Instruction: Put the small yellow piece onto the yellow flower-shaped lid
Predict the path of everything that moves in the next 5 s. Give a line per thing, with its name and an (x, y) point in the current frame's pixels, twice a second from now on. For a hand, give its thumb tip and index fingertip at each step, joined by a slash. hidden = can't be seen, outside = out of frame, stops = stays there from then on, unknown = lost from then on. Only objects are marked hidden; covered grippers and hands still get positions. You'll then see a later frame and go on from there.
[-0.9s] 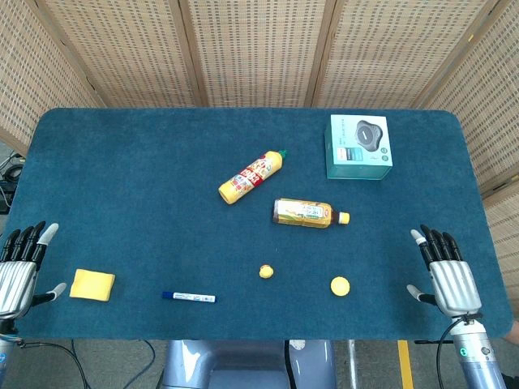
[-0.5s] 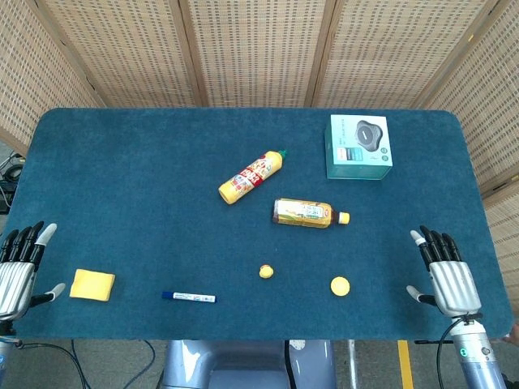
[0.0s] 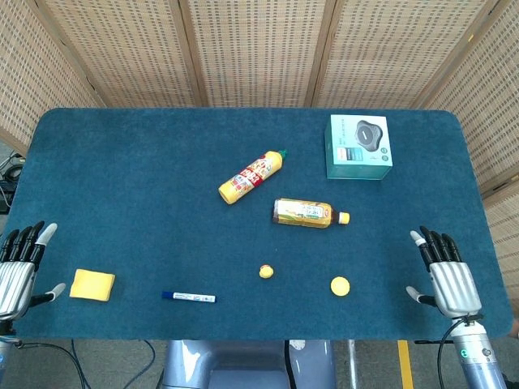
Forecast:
small yellow piece: (266, 271) (266, 271) (266, 271) (266, 271) (266, 271) (266, 271) (266, 271) (266, 271) (267, 271) (275, 268) (294, 264)
left robot hand: (63, 285)/(55, 225) (62, 284)/(53, 224) (59, 283)/(46, 222) (58, 283)/(45, 222) (59, 283)/(46, 223) (60, 284)/(47, 223) (60, 284)/(49, 223) (61, 284)/(50, 223) (63, 285)/(52, 224) (64, 285)/(55, 224) (66, 286)/(57, 225)
right robot hand: (408, 288)/(412, 233) (394, 289)/(393, 241) (332, 287)/(327, 259) (291, 293)/(284, 268) (281, 287)/(273, 264) (273, 284)/(266, 263) (271, 284)/(264, 264) (270, 284)/(263, 265) (271, 282)/(264, 264) (277, 278)/(271, 261) (295, 273)/(292, 256)

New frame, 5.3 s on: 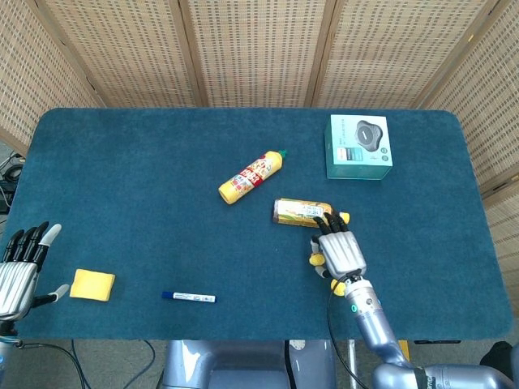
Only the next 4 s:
small yellow piece: (317, 259) (332, 277) (331, 287) (335, 286) (339, 285) stops
right robot hand: (318, 268)/(315, 252) (333, 285)/(329, 269) (332, 295)/(329, 280) (336, 294)/(333, 278) (340, 293)/(337, 275) (343, 291)/(338, 268) (355, 282)/(349, 250) (380, 275)/(376, 226) (412, 279)/(417, 224)

